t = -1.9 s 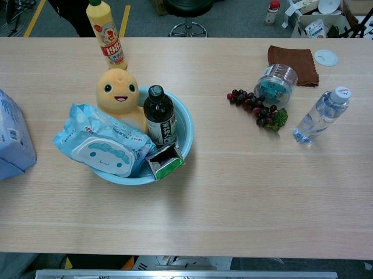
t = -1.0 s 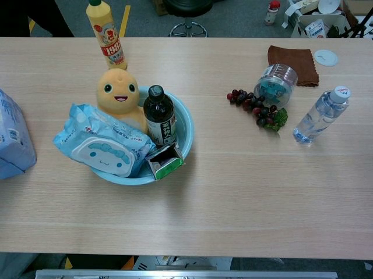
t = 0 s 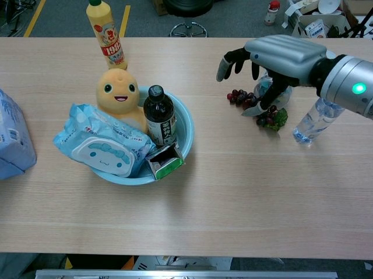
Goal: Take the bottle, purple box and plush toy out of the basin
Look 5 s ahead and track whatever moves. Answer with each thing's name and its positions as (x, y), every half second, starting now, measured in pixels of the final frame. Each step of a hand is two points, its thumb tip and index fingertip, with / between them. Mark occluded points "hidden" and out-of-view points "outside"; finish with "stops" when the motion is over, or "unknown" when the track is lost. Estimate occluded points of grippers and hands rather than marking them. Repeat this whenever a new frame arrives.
brown tea bottle: (160, 118) (160, 118) (160, 118) (160, 118) (160, 118) (157, 111) (183, 73) (222, 58) (229, 72) (215, 74) (217, 80)
right robot hand: (243, 114)/(219, 80) (206, 119)/(179, 80) (186, 123)/(159, 85) (172, 128)/(148, 93) (165, 128)/(147, 95) (159, 120)/(144, 85) (184, 84)/(171, 43) (223, 67)/(212, 29) (228, 78)/(221, 46) (216, 81)/(208, 50) (218, 84)/(209, 52)

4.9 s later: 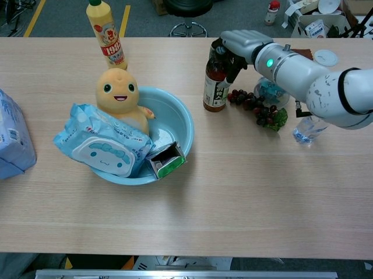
purple box with green flap: (166, 159) (166, 159) (166, 159) (166, 159) (166, 159) (163, 158) (158, 152) (181, 105) (249, 88) (266, 112) (266, 112)
blue wet wipes pack: (104, 141) (104, 141) (104, 141) (104, 141) (104, 141) (104, 142) (106, 142) (113, 142) stops
right robot hand: (218, 86)/(210, 57) (219, 76)/(205, 34) (205, 106)/(170, 52) (200, 150)/(148, 95) (190, 179)/(138, 135) (174, 174)/(140, 149) (161, 159)/(145, 145) (183, 113)/(165, 84) (250, 95)/(235, 68) (268, 117)/(252, 96) (281, 86)/(258, 44)

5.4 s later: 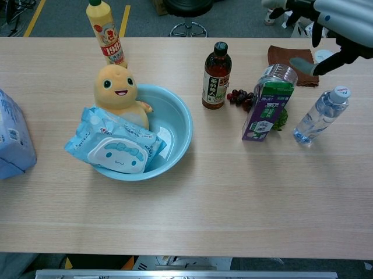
purple box with green flap: (266, 112) (264, 147) (259, 177) stops
yellow plush toy: (120, 103) (120, 103) (120, 103) (120, 103) (120, 104) (119, 109) (117, 107) (107, 79) (81, 45) (69, 55) (81, 69)
blue wet wipes pack: (115, 142) (115, 142) (115, 142) (115, 142) (116, 142) (118, 144) (134, 141) (144, 134) (133, 132) (129, 132) (129, 132)
right robot hand: (291, 61)/(263, 3) (324, 44)/(308, 0) (340, 40)/(330, 0) (344, 40)/(334, 0) (349, 40)/(338, 0) (353, 40)/(343, 0) (357, 37)/(347, 0) (357, 36)/(348, 0) (357, 39)/(348, 0) (358, 42)/(350, 0) outside
left robot hand: outside outside (70, 97)/(94, 41) (103, 100)/(130, 52) (112, 101)/(137, 61) (115, 105)/(136, 75) (117, 98)/(131, 76) (104, 62)/(116, 41) (71, 27)/(81, 3) (50, 43)/(54, 9) (37, 67)/(46, 15)

